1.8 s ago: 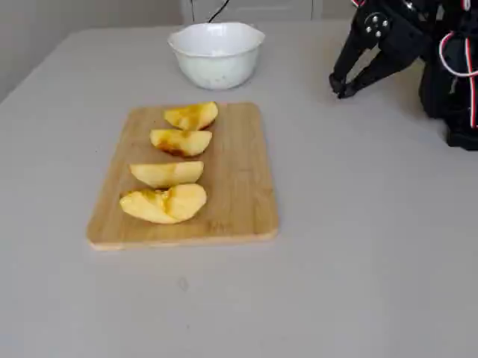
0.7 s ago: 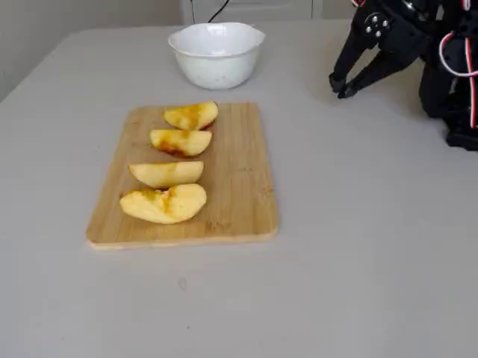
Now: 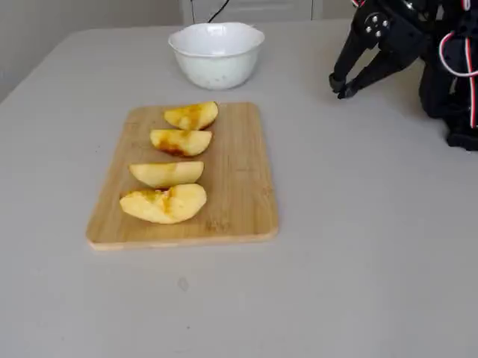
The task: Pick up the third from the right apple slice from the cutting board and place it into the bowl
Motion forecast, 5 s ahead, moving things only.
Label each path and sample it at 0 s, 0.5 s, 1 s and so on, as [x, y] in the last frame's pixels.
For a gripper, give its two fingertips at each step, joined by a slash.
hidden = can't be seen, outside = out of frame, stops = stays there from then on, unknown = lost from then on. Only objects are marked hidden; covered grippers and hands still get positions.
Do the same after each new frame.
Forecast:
apple slice with red skin: [167, 174] [167, 174] [167, 174] [167, 174] [167, 174] [167, 174] [173, 168] [158, 99] hidden [192, 13] [201, 29]
black robot gripper: [336, 91]/[341, 97] [317, 90]/[329, 98] [248, 108]/[275, 101] [180, 125]/[221, 104] [158, 150]/[203, 126] [149, 177]/[194, 153] [153, 179]/[183, 161] [139, 104]/[167, 100] outside outside outside

